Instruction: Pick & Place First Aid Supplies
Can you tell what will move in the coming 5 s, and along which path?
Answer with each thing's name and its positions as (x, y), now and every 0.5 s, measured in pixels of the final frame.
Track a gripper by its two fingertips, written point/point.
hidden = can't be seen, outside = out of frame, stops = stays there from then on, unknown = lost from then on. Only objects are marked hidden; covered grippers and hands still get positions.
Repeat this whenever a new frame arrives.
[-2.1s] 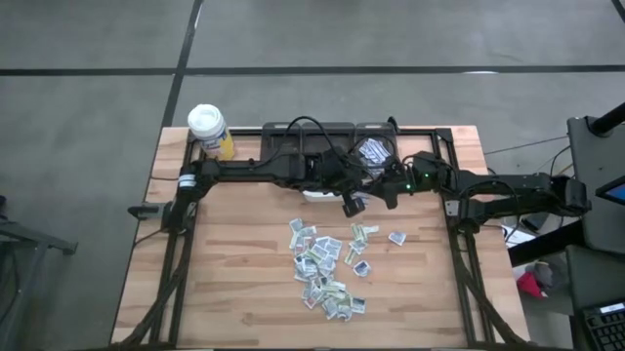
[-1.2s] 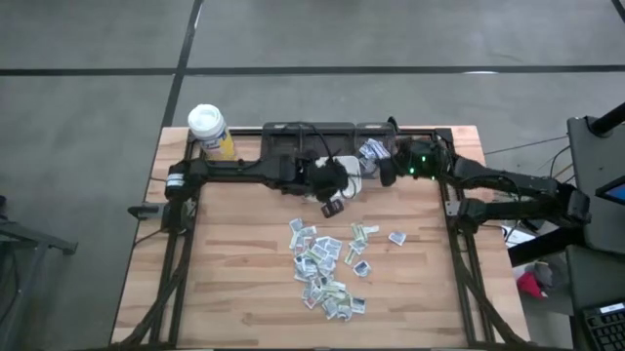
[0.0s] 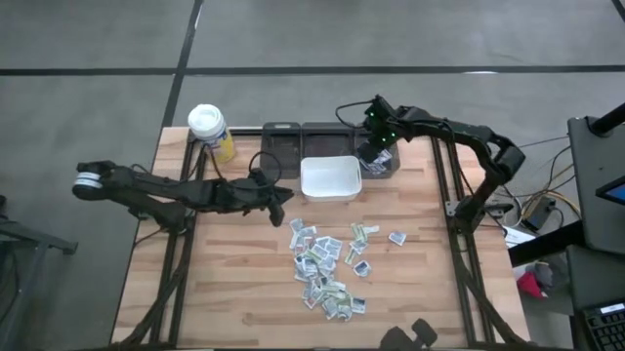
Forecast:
small gray and white packet: (397, 238) (397, 238) (397, 238) (397, 238) (397, 238) (397, 238) hidden hidden hidden hidden (353, 203)
robot's right gripper: (371, 147)/(371, 147) (372, 151)/(375, 148) (394, 165)/(400, 161) (407, 209)/(410, 204) (406, 231)/(409, 225) (403, 232)/(406, 225) (400, 235)/(403, 228) (398, 236)/(400, 229) (398, 233)/(398, 232) (385, 239)/(385, 239) (349, 202)/(349, 202)

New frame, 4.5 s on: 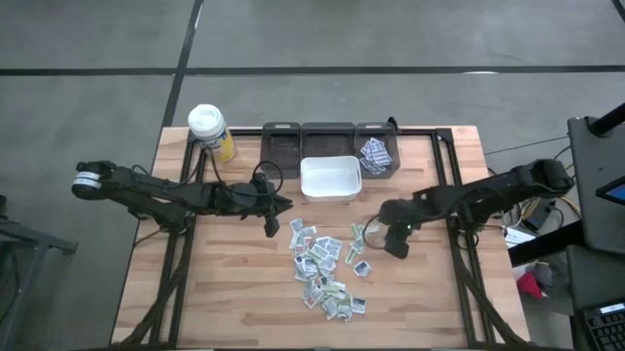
small gray and white packet: hidden (353, 203) (335, 150) hidden hidden hidden (335, 143) stops
robot's left gripper: (293, 201)/(294, 204) (293, 201)/(294, 204) (293, 200)/(294, 203) (293, 201)/(294, 203) (293, 200)/(294, 203) (293, 200)/(294, 203) (293, 201)/(294, 204) (293, 201)/(294, 204) (292, 204)/(293, 207) (289, 209)/(290, 212) (270, 209)/(270, 212)
robot's right gripper: (385, 239)/(385, 239) (349, 202)/(349, 202) (335, 148)/(335, 148) (336, 137)/(336, 137) (334, 139)/(334, 139) (333, 142)/(334, 139) (344, 154)/(347, 150) (366, 189)/(367, 185) (376, 242)/(375, 237) (377, 265)/(378, 261) (362, 263)/(364, 259)

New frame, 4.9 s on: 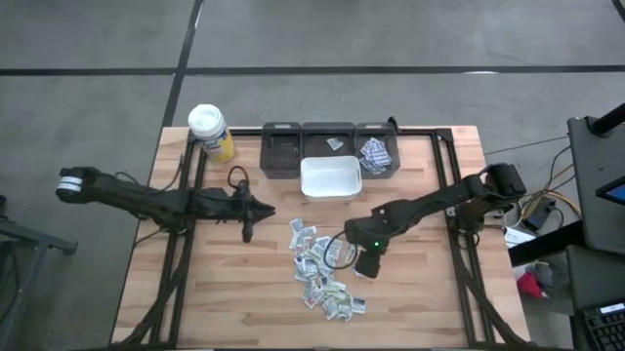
robot's left gripper: (274, 208)/(275, 211) (259, 207)/(259, 210) (250, 204)/(250, 207) stops
robot's right gripper: (365, 265)/(366, 261) (365, 265)/(368, 261) (365, 266)/(369, 262) (363, 269)/(369, 262) (368, 267)/(371, 264) (372, 264)/(372, 264) (377, 260)/(378, 260) (375, 263)/(378, 259) (374, 261)/(377, 255) (371, 263)/(374, 256) (376, 259)/(379, 254)

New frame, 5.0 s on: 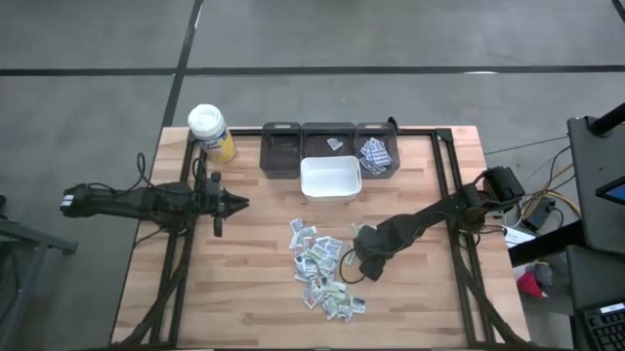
small gray and white packet: hidden hidden hidden (351, 159) hidden hidden hidden hidden hidden hidden (323, 140)
robot's right gripper: (376, 259)/(379, 254) (394, 250)/(394, 250) (390, 249)/(390, 249) (352, 180)/(352, 180) (342, 130)/(342, 130) (332, 136)/(332, 136) (326, 138)/(326, 137) (334, 139)/(337, 134) (338, 197)/(339, 193) (360, 258)/(360, 255) (366, 284)/(367, 277)

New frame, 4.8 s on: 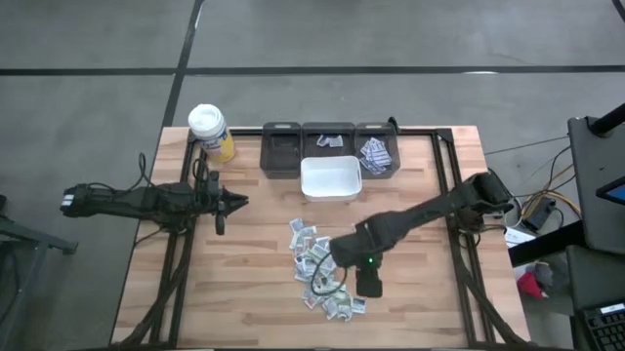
small gray and white packet: (357, 305) (357, 305) hidden hidden hidden hidden hidden (304, 199) (315, 173) (329, 138) hidden
robot's right gripper: (363, 281)/(363, 276) (363, 288)/(364, 278) (363, 299)/(364, 289) (362, 306)/(363, 296) (364, 297)/(365, 290) (368, 287)/(368, 287) (363, 274)/(363, 274) (312, 229)/(312, 229) (318, 148)/(318, 148) (349, 127)/(349, 127) (339, 131)/(339, 131)

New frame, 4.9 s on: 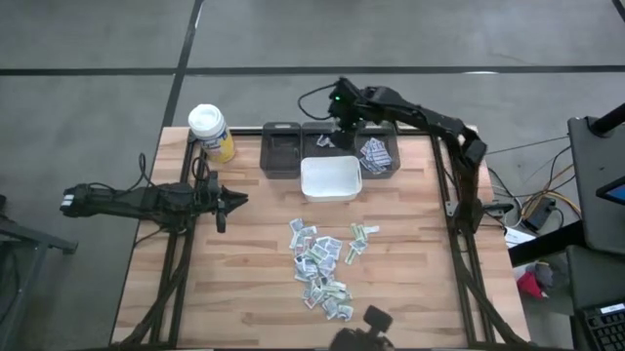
robot's right gripper: (343, 127)/(343, 127) (337, 138)/(337, 138) (343, 138)/(343, 138) (344, 144)/(345, 141) (347, 146)/(350, 140) (337, 163)/(340, 156) (336, 222)/(336, 213) (365, 245)/(365, 237) (366, 244)/(369, 239) stops

